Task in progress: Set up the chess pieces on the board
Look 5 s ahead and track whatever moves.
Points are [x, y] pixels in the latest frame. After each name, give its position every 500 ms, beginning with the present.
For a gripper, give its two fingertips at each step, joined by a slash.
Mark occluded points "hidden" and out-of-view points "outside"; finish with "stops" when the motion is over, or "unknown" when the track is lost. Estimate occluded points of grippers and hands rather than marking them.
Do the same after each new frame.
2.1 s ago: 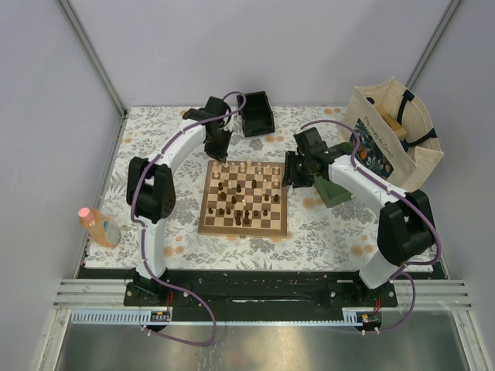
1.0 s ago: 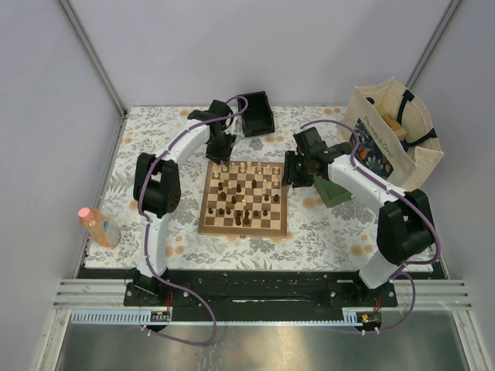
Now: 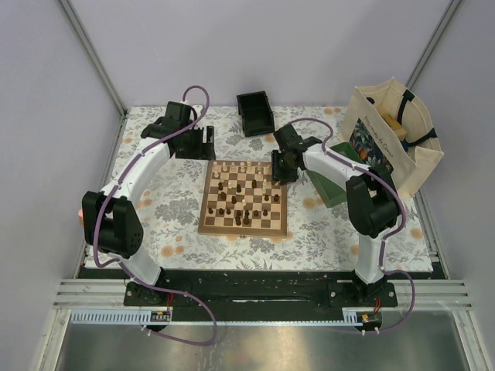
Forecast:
light wooden pawn: [265, 190] [265, 190] [265, 190] [265, 190] [265, 190] [265, 190] [265, 190] [265, 189] [266, 182] [268, 171] [268, 175]
robot's right gripper: [273, 183]/[280, 184] [274, 180]/[279, 180] [276, 178]/[279, 178] [276, 175]/[279, 175] [275, 176]/[281, 176] [266, 174]/[273, 174] [259, 185]/[266, 184] [262, 189]/[266, 189] [262, 179]/[264, 179] [264, 169]/[266, 168] [266, 174]/[269, 174]

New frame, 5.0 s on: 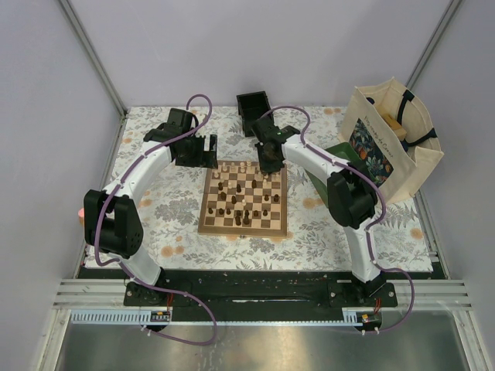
light wooden pawn: [265, 180] [265, 180] [265, 180] [265, 180] [265, 180] [265, 180] [259, 174] [249, 167] [249, 175] stops
robot's right gripper: [266, 174]/[269, 174] [266, 175]/[269, 174] [266, 174]/[271, 174] [266, 173]/[273, 173] [261, 177]/[269, 176] [263, 181]/[268, 180] [260, 173]/[262, 172] [245, 164]/[247, 164] [247, 172]/[249, 172] stops

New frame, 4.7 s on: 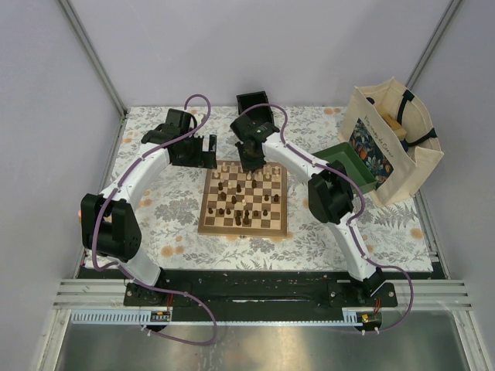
light wooden pawn: [244, 202] [244, 202] [244, 202] [244, 202] [244, 202] [243, 196] [241, 172] [241, 174] stops
robot's right gripper: [247, 173]/[252, 172] [247, 175]/[254, 173] [239, 191]/[247, 189] [240, 199]/[247, 197] [240, 201]/[246, 199] [243, 199]/[245, 198] [235, 163]/[237, 163] [237, 173]/[239, 172] [241, 175]/[243, 175] stops

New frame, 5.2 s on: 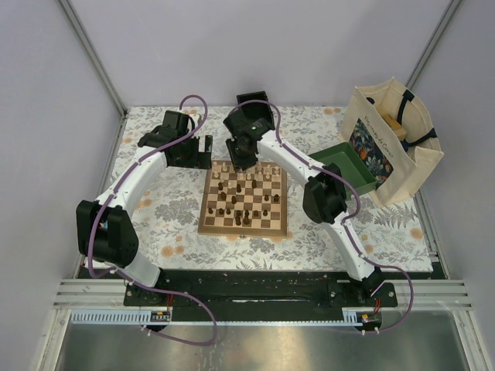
robot's right gripper: [236, 171]/[243, 170] [228, 173]/[234, 171] [226, 183]/[233, 181] [227, 183]/[232, 182] [226, 183]/[232, 181] [227, 183]/[232, 181] [229, 185]/[232, 184] [230, 177]/[232, 176] [232, 175]/[235, 174] [232, 175]/[236, 174] [229, 169]/[235, 167]

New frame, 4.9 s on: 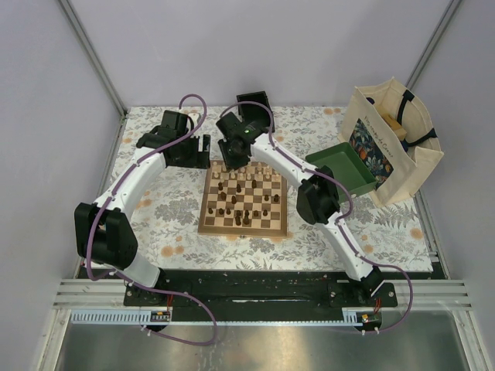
robot's left gripper: [188, 164]/[210, 166] [204, 171]/[213, 171] [218, 171]/[228, 172] [221, 172]/[229, 173] [221, 175]/[229, 176] [222, 175]/[229, 175] [221, 176]/[227, 177] [222, 177]/[225, 177] [224, 174]/[226, 174] [223, 173]/[227, 173] [218, 171]/[229, 172]
robot's right gripper: [229, 170]/[235, 169] [241, 155]/[247, 153] [255, 166]/[261, 165] stops

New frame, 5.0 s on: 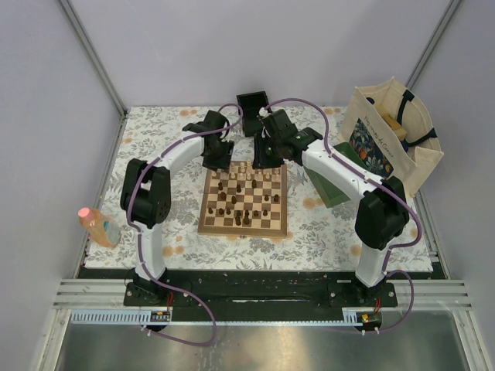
dark wooden rook: [276, 198] [276, 198] [276, 198] [276, 198] [277, 199] [280, 206] [276, 219] stops
robot's left gripper: [217, 170]/[228, 171] [202, 161]/[220, 163] [193, 162]/[219, 167] [192, 162]/[218, 166] [192, 162]/[218, 167] [192, 162]/[218, 167] [192, 162]/[218, 167] [192, 162]/[218, 167] [192, 162]/[217, 167] [187, 162]/[213, 166] [186, 162]/[213, 166]
robot's right gripper: [254, 167]/[260, 167] [261, 182]/[268, 181] [272, 191]/[281, 190] [273, 194]/[281, 193] [276, 197]/[279, 197] [279, 206]/[282, 206] [276, 219]/[279, 218] [273, 222]/[278, 221] [269, 215]/[278, 213] [251, 187]/[263, 184] [246, 182]/[258, 180]

